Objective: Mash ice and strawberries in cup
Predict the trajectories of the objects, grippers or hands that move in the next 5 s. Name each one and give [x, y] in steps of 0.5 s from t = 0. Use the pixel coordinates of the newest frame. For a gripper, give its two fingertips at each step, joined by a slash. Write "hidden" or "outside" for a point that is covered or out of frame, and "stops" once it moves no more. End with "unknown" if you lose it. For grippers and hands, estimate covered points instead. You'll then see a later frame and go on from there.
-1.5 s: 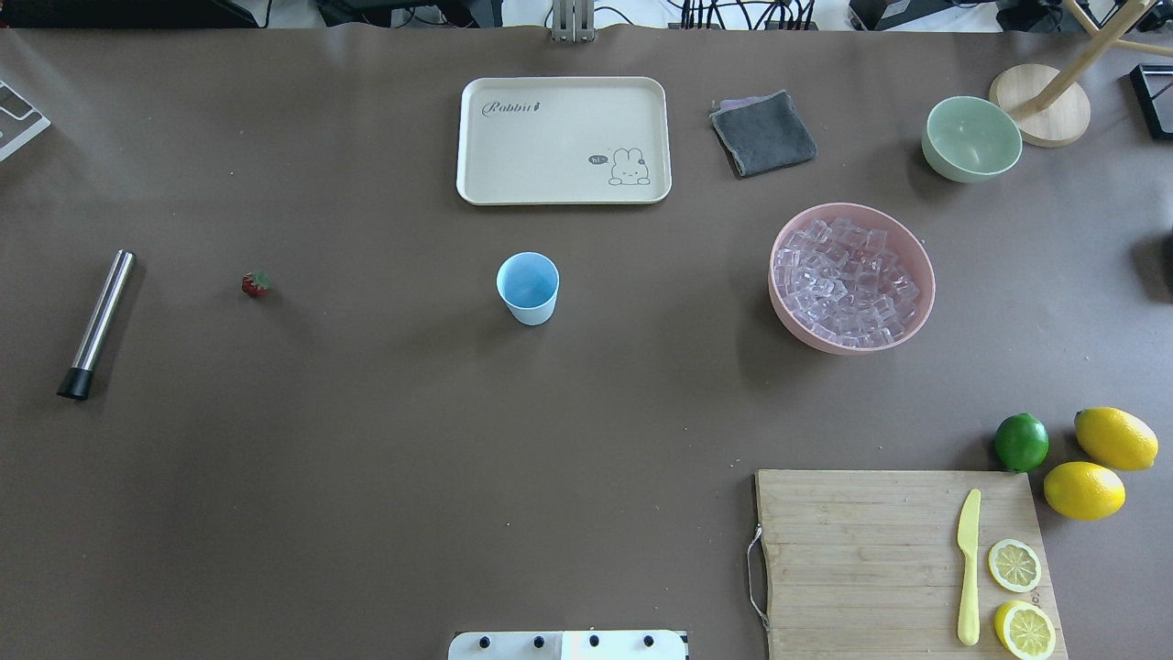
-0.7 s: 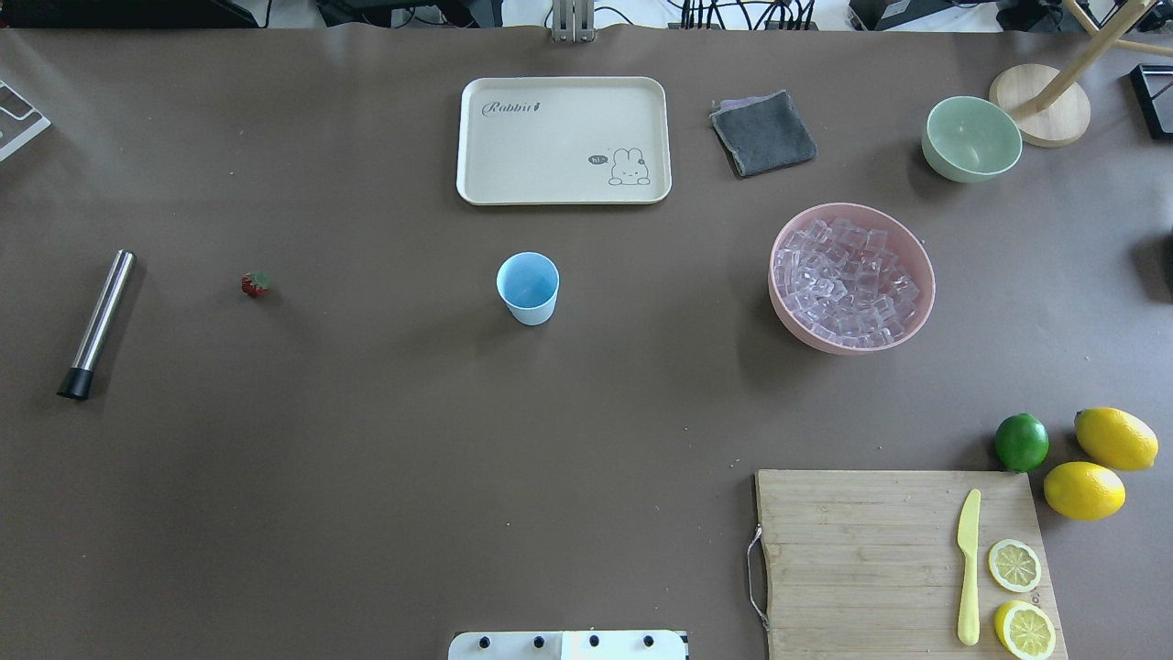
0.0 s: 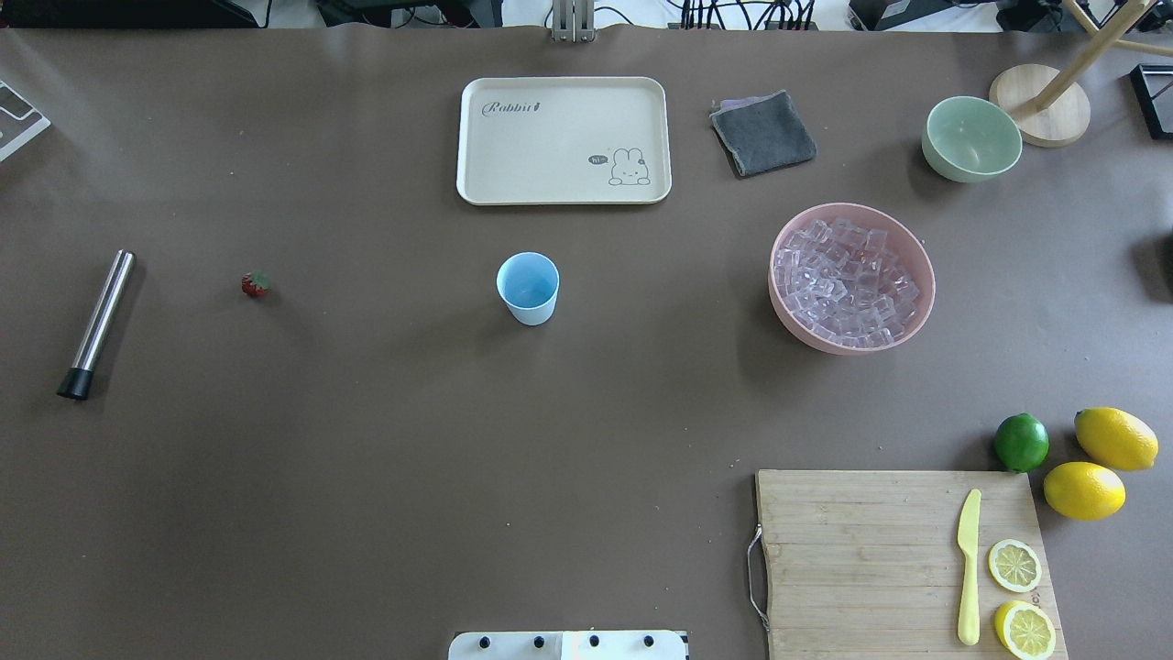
robot's right gripper: outside [1164, 204]/outside [1037, 219]/[1105, 207] [910, 235]/[979, 228] [868, 260]/[933, 250] [857, 278]/[914, 268] [842, 267]/[896, 257] [832, 255]/[882, 247] [835, 261]/[885, 252] [845, 264]/[870, 260] [845, 255]/[864, 252]

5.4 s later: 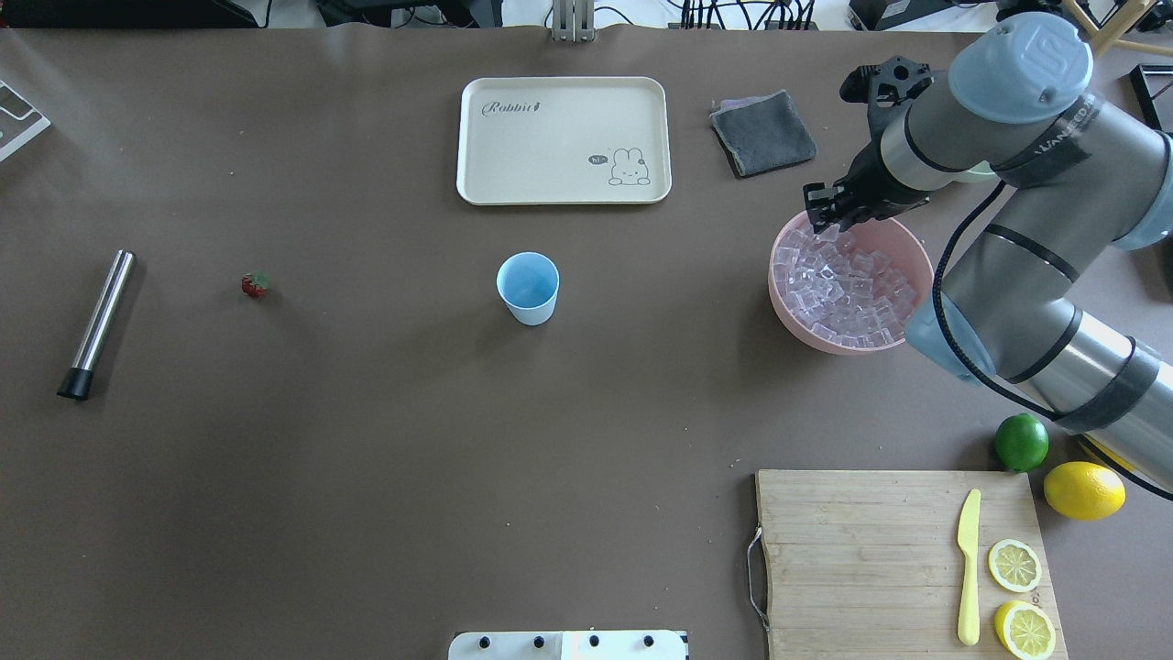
clear ice cube: [832, 231] [701, 248] [569, 265] hidden [530, 299] stops
robot's right gripper: [817, 225]/[836, 224] [691, 227]/[711, 231] [554, 246]/[574, 253] [522, 253]/[542, 261] [503, 242]/[563, 268] [602, 238]/[674, 255] [761, 230]/[832, 232] [819, 242]/[889, 241] [819, 258]/[886, 255] [832, 294]/[894, 287] [841, 313]/[891, 304]

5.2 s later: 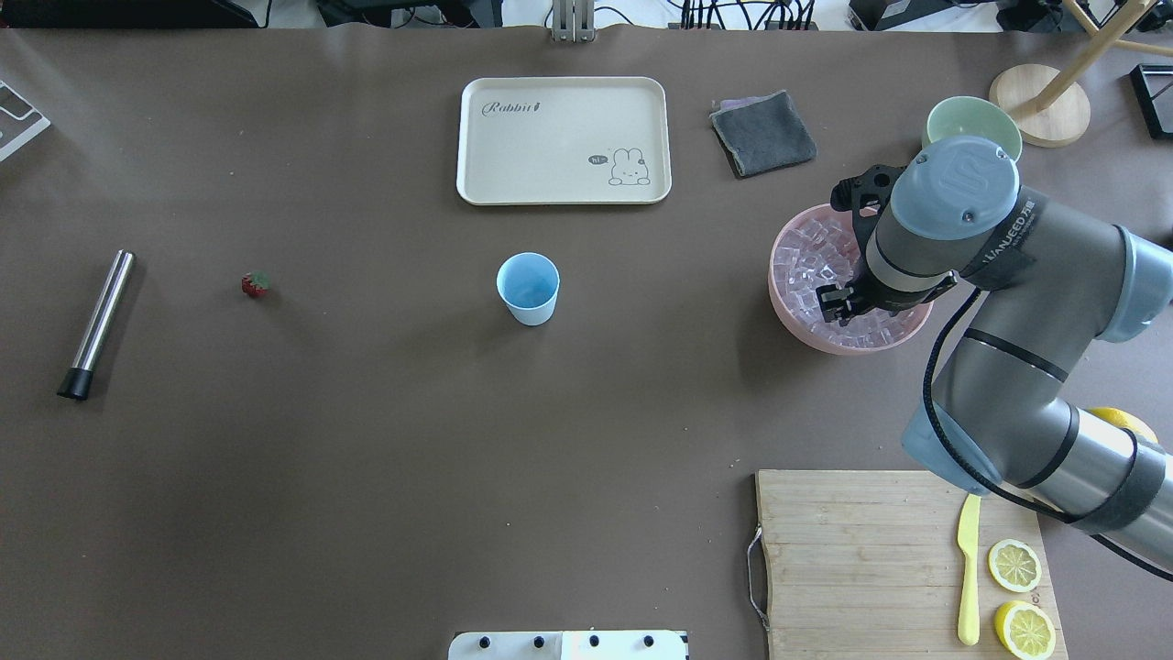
robot's right gripper: [842, 317]/[888, 308] [849, 317]/[878, 311] [859, 314]/[872, 311] [856, 310]/[880, 305] [840, 307]/[893, 297] [840, 301]/[895, 297] [830, 294]/[884, 294] [833, 296]/[885, 295] [841, 299]/[886, 296] stops

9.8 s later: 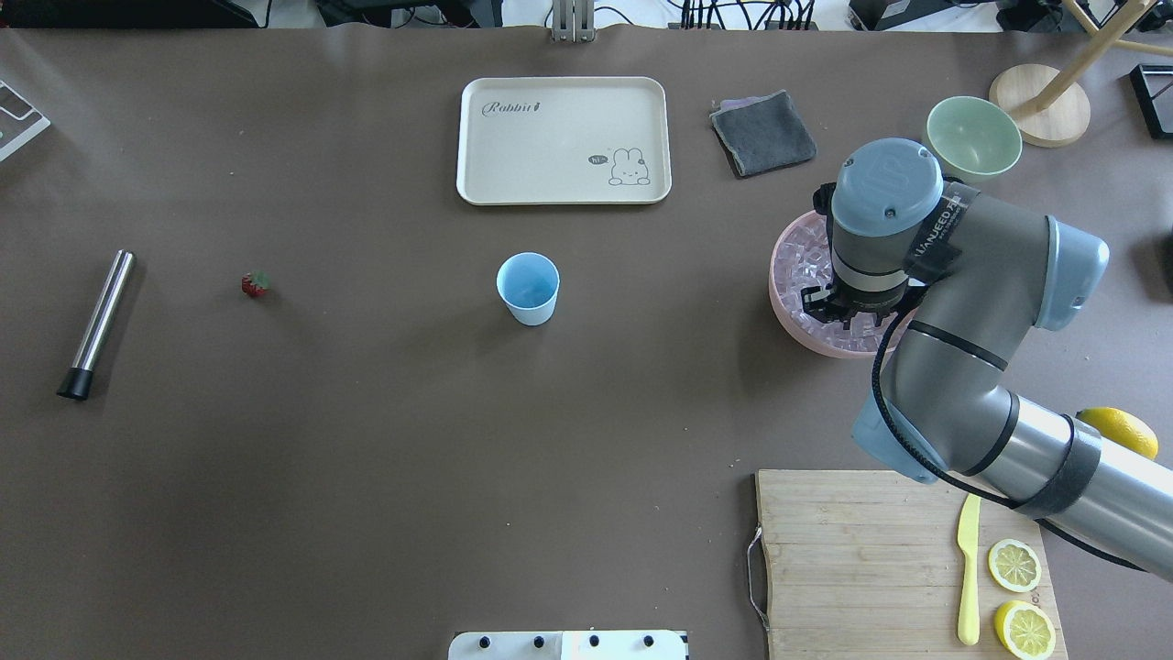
clear ice cube: [863, 323] [863, 320] [851, 295] [748, 276] [644, 257] [552, 240] hidden hidden hidden hidden [528, 297]
robot's right gripper: [844, 321]/[877, 317] [850, 319]/[870, 316] [845, 288]/[865, 286] [761, 215]/[782, 216] [620, 212]/[640, 216] [543, 224]/[561, 230] [519, 225]/[537, 231] [511, 242]/[529, 248] [524, 254]/[580, 271] [619, 248]/[693, 258] [764, 232]/[839, 245]

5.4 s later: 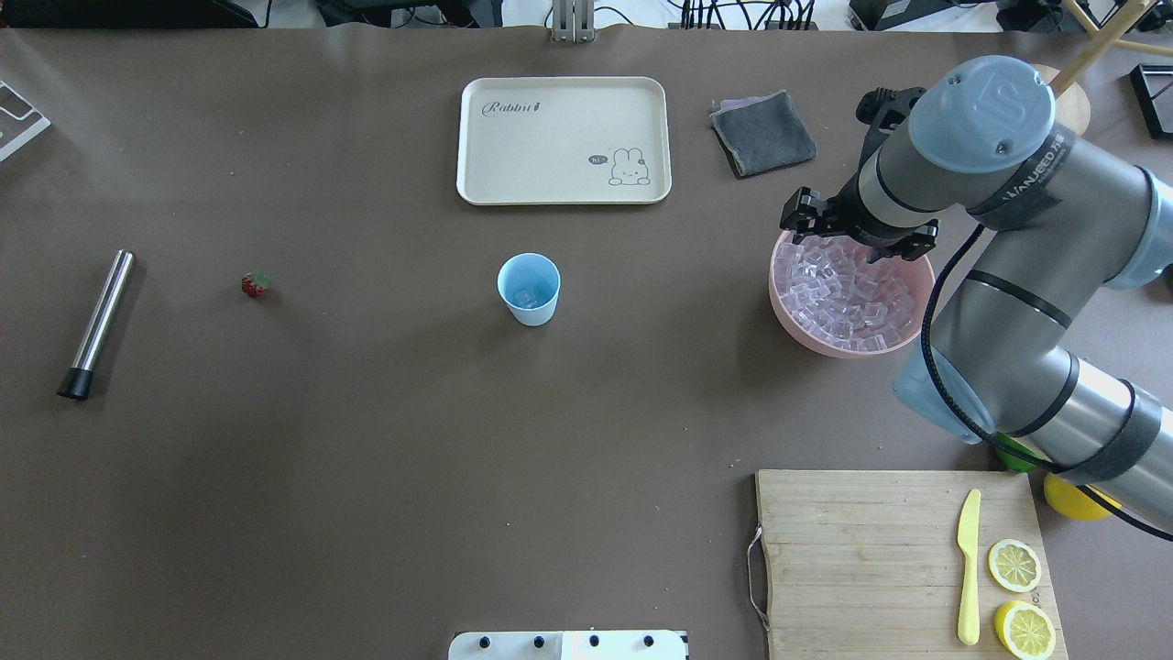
clear ice cube: [845, 299] [845, 299] [845, 299] [845, 299] [845, 299] [845, 299] [845, 299] [845, 299] [829, 282] [805, 258] [786, 238]
robot's right gripper: [800, 234]/[869, 253] [829, 222]/[892, 260] [818, 252]/[877, 293] [808, 276]/[857, 309] [816, 280]/[853, 304] [821, 277]/[852, 298] [824, 274]/[856, 295] [827, 276]/[858, 296] [830, 278]/[855, 294] [836, 267]/[850, 276] [743, 217]/[758, 227]

